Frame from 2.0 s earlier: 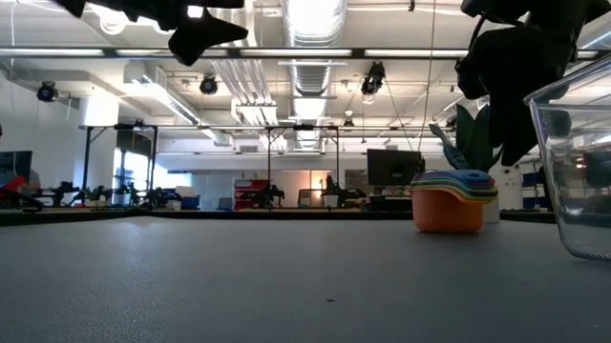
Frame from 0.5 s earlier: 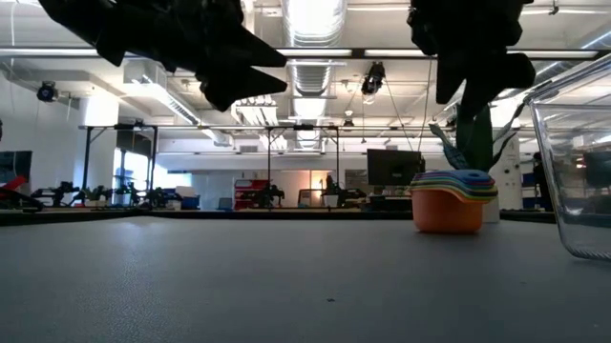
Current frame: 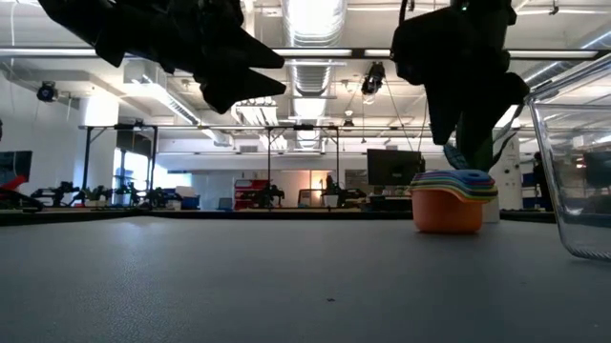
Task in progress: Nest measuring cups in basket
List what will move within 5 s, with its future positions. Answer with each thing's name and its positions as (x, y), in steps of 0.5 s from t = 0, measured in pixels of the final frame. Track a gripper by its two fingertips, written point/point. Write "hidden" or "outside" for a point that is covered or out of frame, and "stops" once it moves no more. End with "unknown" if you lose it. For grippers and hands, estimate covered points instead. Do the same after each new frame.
stack of colorful measuring cups: (453, 201) (453, 201) (450, 201) (445, 201) (445, 201) (450, 201) (449, 200) (443, 198) (429, 197) (423, 191) (432, 178)
robot's left gripper: (285, 89)/(284, 66) (285, 89)/(284, 66) (285, 90)/(283, 67) (283, 94)/(282, 72) (282, 96)/(280, 74) (281, 99)/(279, 77) stops
robot's right gripper: (446, 147)/(469, 158) (446, 133)/(489, 142) (443, 147)/(488, 152) (438, 194)/(485, 188) (427, 205)/(474, 199) (436, 204)/(479, 198) (448, 228)/(482, 223) (443, 241)/(470, 235) (456, 240)/(468, 236) (463, 219)/(471, 218) (485, 209)/(490, 208)

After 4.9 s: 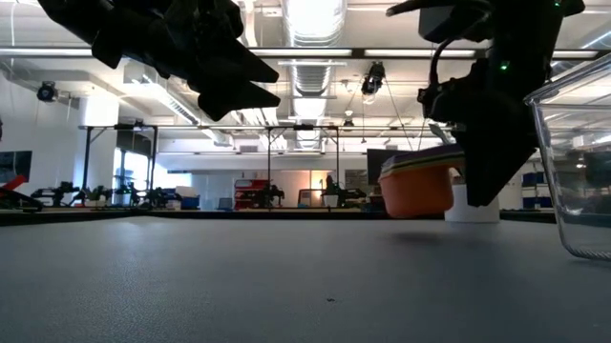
stack of colorful measuring cups: (429, 179) (446, 175) (458, 83) (508, 8) hidden hidden hidden hidden hidden hidden hidden
robot's left gripper: (279, 102)/(278, 81) (279, 103)/(278, 81) (279, 102)/(278, 80) (279, 102)/(278, 81) (279, 103)/(278, 80) (289, 74)/(285, 45) (295, 37)/(285, 3) (301, 14)/outside (302, 11)/outside stops
robot's right gripper: (477, 207)/(483, 207) (515, 201)/(519, 200) (525, 103)/(526, 109) outside outside outside outside outside outside outside outside

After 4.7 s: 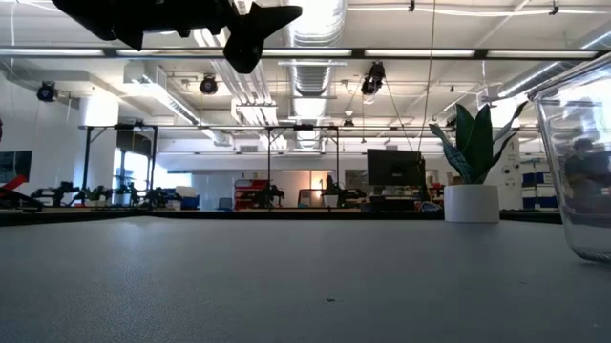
robot's left gripper: (302, 9)/outside (302, 9)/outside outside outside outside outside (147, 27)/(147, 27) (137, 14)/(137, 14) (147, 50)/(147, 50) (143, 46)/(143, 46) (143, 44)/(143, 44)
robot's right gripper: outside outside outside outside outside outside outside outside outside (606, 44)/(606, 44) (606, 46)/(606, 46)

